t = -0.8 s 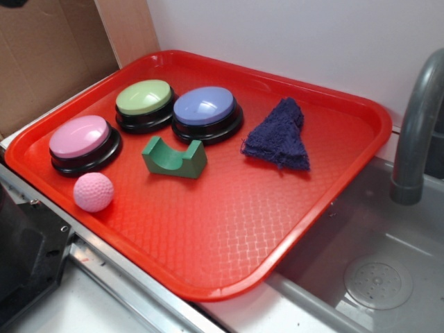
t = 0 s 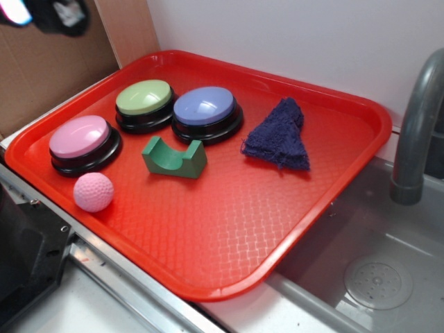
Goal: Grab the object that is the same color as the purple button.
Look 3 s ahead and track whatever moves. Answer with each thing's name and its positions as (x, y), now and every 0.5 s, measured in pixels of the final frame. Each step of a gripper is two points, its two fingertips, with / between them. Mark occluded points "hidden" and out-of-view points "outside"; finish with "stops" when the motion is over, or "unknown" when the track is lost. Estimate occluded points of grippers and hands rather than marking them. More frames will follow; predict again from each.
dark purple cloth: (278, 137) (278, 137) (278, 137) (278, 137) (280, 137) (283, 136) (281, 129)
robot's right gripper: (37, 25)/(81, 28) (151, 77)/(208, 73) (243, 122)/(305, 115) (268, 147)/(327, 141) (270, 153)/(320, 147) (282, 152)/(309, 148) (279, 144)/(296, 144)

